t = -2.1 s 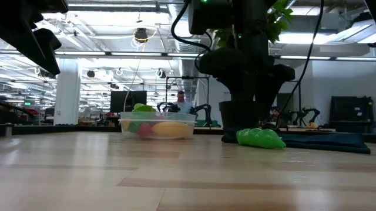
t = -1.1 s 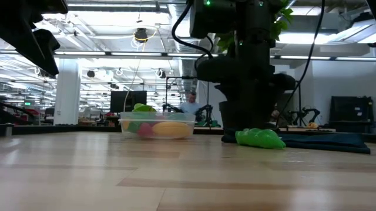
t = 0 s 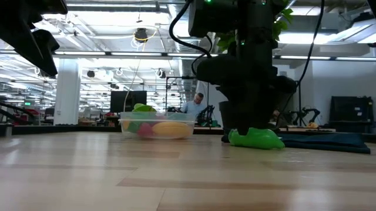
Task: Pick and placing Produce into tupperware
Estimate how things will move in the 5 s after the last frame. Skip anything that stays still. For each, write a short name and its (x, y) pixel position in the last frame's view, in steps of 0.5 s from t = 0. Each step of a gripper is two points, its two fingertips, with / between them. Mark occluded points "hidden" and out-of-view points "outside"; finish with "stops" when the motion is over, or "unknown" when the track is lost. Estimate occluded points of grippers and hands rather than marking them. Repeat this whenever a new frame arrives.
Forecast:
green toy pea pod: (256, 138) (254, 138) (249, 139) (241, 139) (241, 139) (241, 139) (232, 133) (217, 122) (200, 109) (179, 92) (171, 93)
robot's left gripper: (55, 74)/(40, 62) (56, 74)/(41, 61) (55, 74)/(41, 61) (55, 75)/(40, 62) (55, 74)/(41, 62) (55, 74)/(42, 62) (55, 74)/(42, 62) (55, 75)/(41, 62) (54, 75)/(41, 62) (54, 75)/(41, 62) (61, 73)/(50, 61)
robot's right gripper: (244, 135)/(258, 134) (244, 134)/(257, 134) (243, 149)/(258, 148) (242, 151)/(257, 149) (242, 151)/(254, 149) (241, 151)/(251, 150) (241, 151)/(250, 150) (224, 138)/(233, 138) (200, 113)/(209, 116) (178, 94)/(186, 98) (167, 94)/(175, 98)

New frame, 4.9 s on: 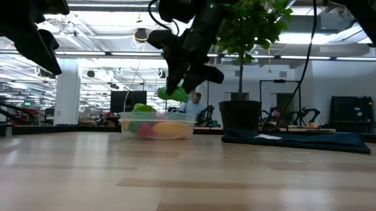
green toy pea pod: (173, 94) (166, 91) (157, 101) (159, 109) (161, 116) stops
robot's left gripper: (60, 73)/(49, 62) (63, 72)/(53, 61) (64, 72)/(55, 61) (64, 72)/(55, 61) (66, 71)/(58, 60) (72, 65)/(65, 52) (90, 41)/(75, 26) outside outside outside outside
robot's right gripper: (171, 96)/(179, 100) (161, 91)/(169, 96) (160, 102)/(168, 106) (159, 100)/(168, 104) (159, 96)/(174, 102) (162, 60)/(175, 71) (157, 20)/(167, 38) outside/(152, 4) outside outside outside

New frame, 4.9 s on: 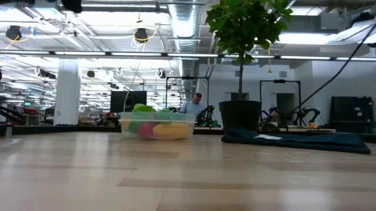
robot's left gripper: outside (90, 2)/outside (91, 9)/outside (92, 11)/outside (91, 26)/(79, 14) (90, 36)/(78, 25) (99, 30)/(88, 17) (98, 18)/(87, 5) (100, 42)/(88, 28) (102, 52)/(94, 45) (98, 50)/(84, 41)
robot's right gripper: outside outside outside/(279, 3) (298, 13)/(285, 33) (298, 44)/(289, 61) (298, 47)/(290, 63) (298, 46)/(290, 64) (295, 48)/(289, 65) (294, 55)/(287, 70) (284, 77)/(284, 90) (303, 64)/(290, 74)

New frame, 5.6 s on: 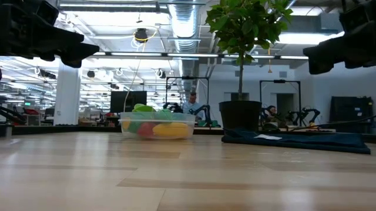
robot's right gripper: (317, 48)/(303, 54) (316, 41)/(307, 45) stops

